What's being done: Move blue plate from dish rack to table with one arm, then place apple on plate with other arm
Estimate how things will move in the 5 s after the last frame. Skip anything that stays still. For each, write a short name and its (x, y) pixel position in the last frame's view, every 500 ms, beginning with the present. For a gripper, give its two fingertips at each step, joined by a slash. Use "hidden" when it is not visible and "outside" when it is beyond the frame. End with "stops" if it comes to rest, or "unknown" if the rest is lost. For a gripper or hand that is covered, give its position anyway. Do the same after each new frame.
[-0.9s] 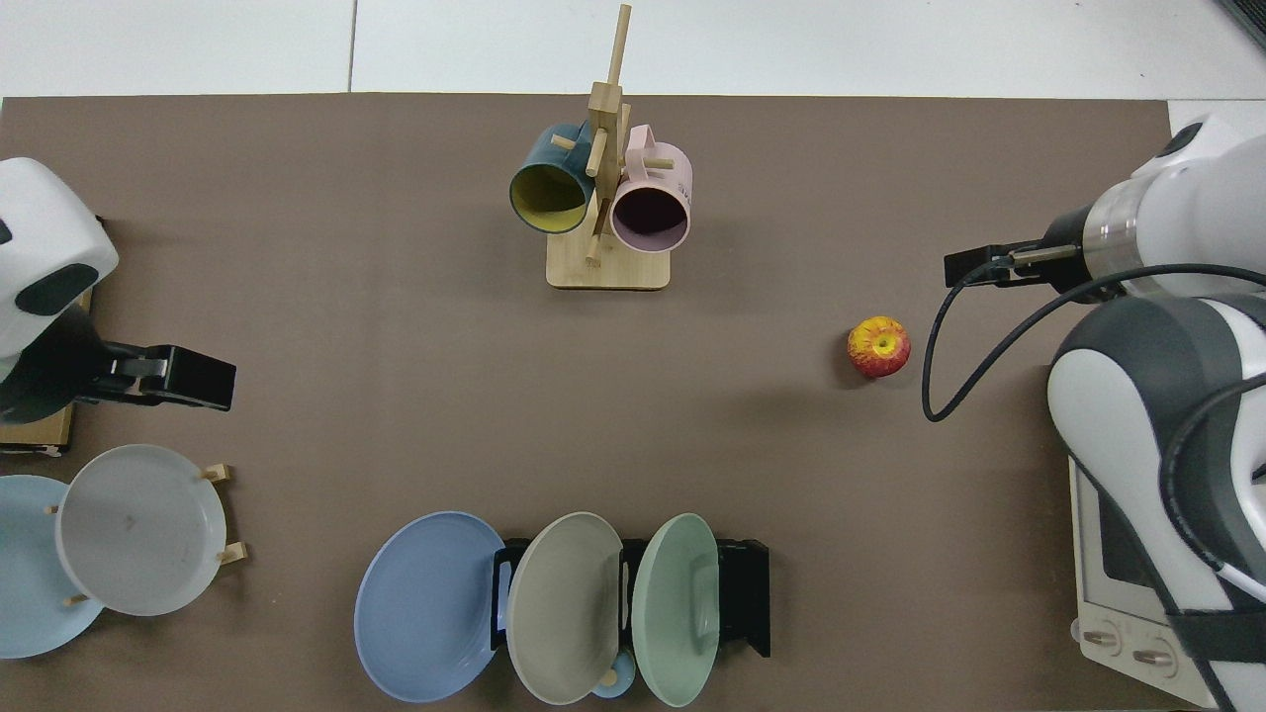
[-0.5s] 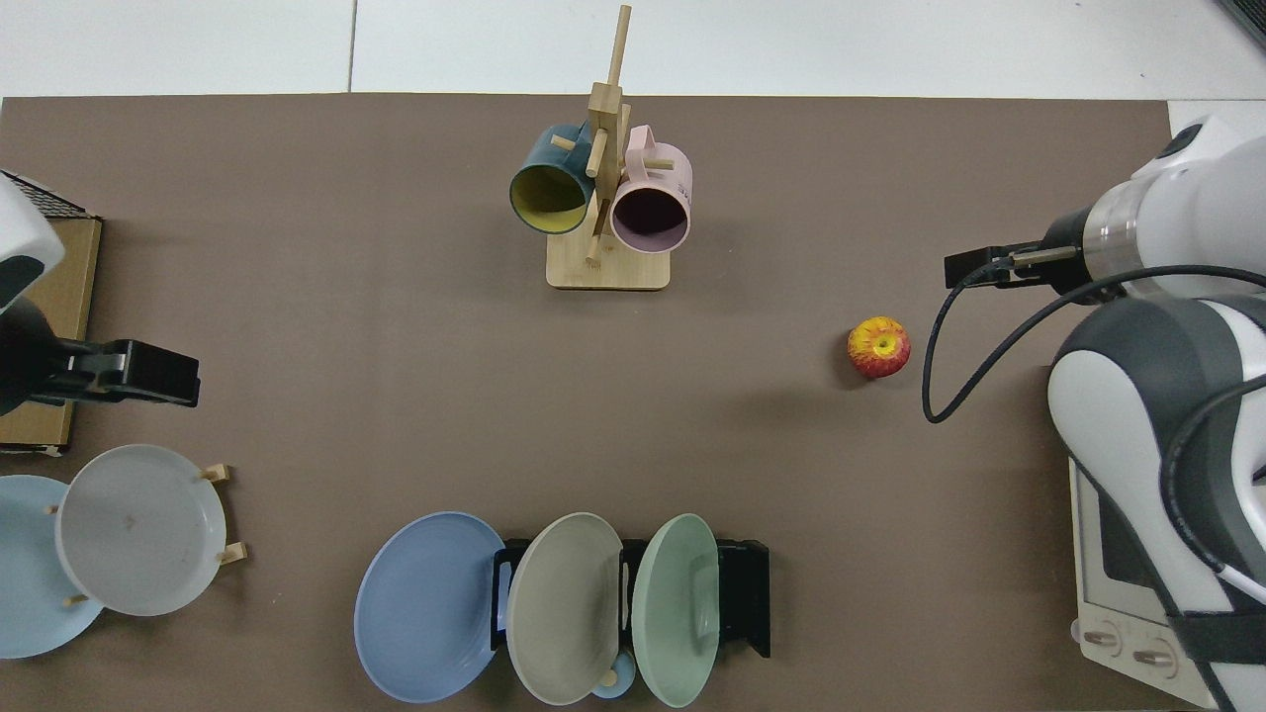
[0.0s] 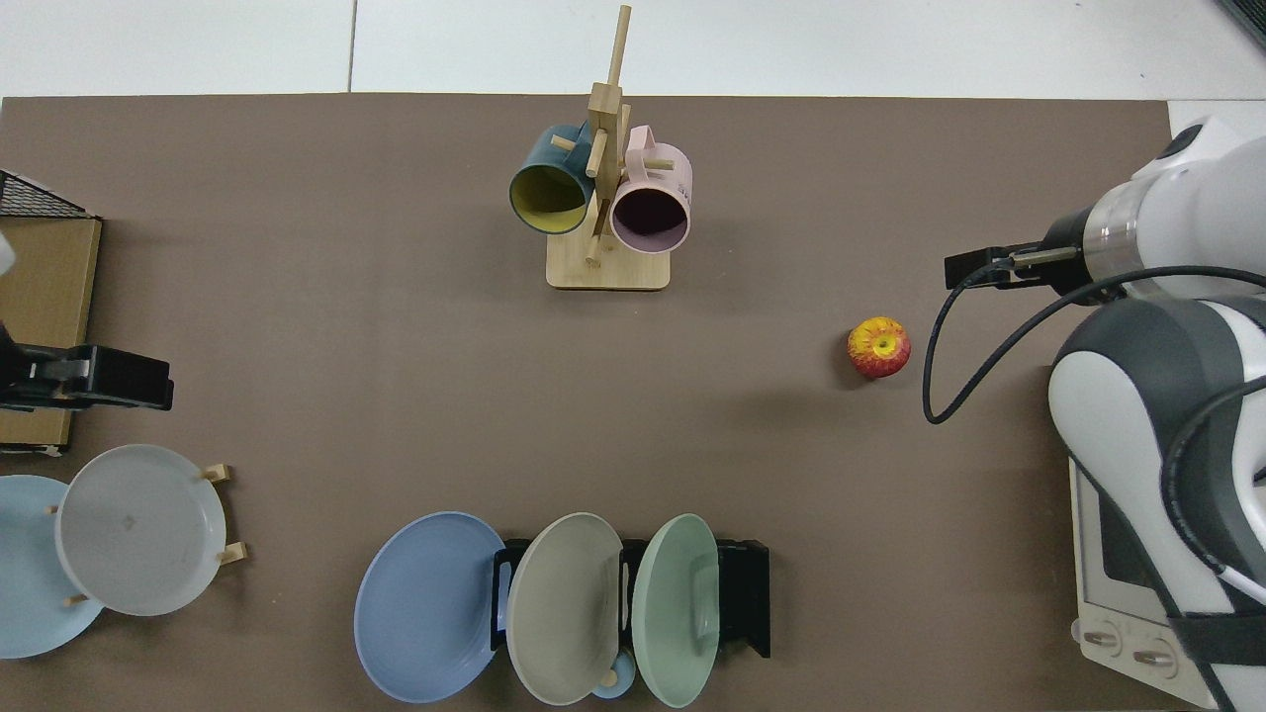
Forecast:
blue plate: (431, 605) (431, 605) (431, 605) (431, 605) (431, 605) (431, 605) (434, 606) (429, 603) (402, 593) (408, 505) (484, 411)
robot's left gripper: (160, 395)/(31, 398) (169, 397)/(42, 399) (189, 403)/(64, 402) (214, 428)/(92, 425) (327, 514)/(223, 508) (395, 579)/(307, 571) (406, 606)/(348, 599) (386, 603)/(375, 602) (350, 597)/(338, 595) (338, 512)/(325, 511) (421, 414)/(412, 416)
robot's right gripper: (1043, 272)/(952, 278) (1043, 272)/(952, 278) (1042, 276)/(951, 282) (1041, 277)/(951, 284) (1039, 279)/(949, 286) (1020, 292)/(931, 300) (984, 274)/(901, 283) (923, 274)/(849, 282) (901, 304)/(834, 314) (902, 326)/(835, 336) (901, 342)/(849, 349)

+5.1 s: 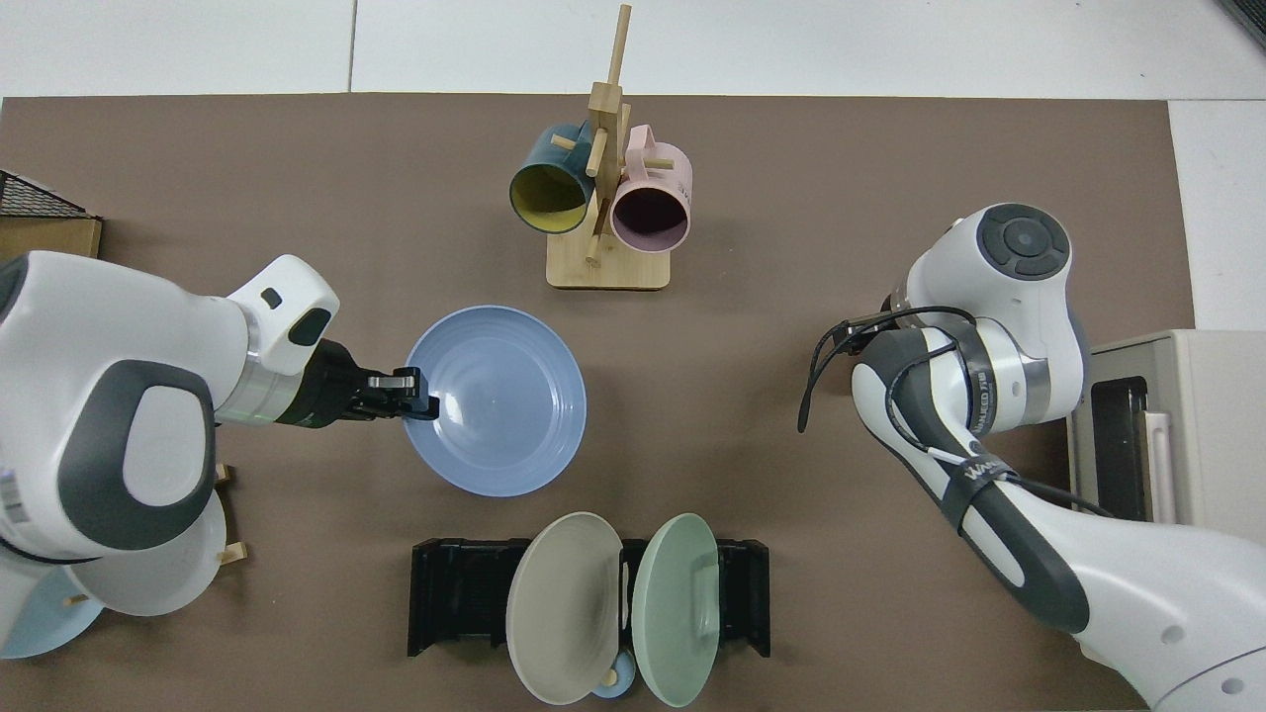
blue plate: (494, 400) (602, 366) (679, 360) (703, 361) stops
red-yellow apple: hidden (920, 328) (944, 322) (945, 322) (931, 324) (871, 337) (780, 355) (715, 368) (703, 361) stops
robot's left gripper: (435, 408)/(426, 409) (546, 376)/(538, 378) (634, 372)/(626, 374) (663, 370)/(625, 377) (622, 379)/(565, 385) (445, 402)/(357, 401) (310, 390)/(199, 389) (257, 378)/(142, 376) (239, 374)/(124, 375) stops
robot's right gripper: (903, 339)/(850, 347) (929, 310)/(871, 318) (971, 302)/(906, 310) (968, 302)/(904, 311) (956, 305)/(892, 314) (907, 318)/(842, 323) (786, 351)/(724, 352) (738, 359)/(683, 359) (736, 354)/(673, 353) (785, 320)/(709, 320) (968, 254)/(888, 267)

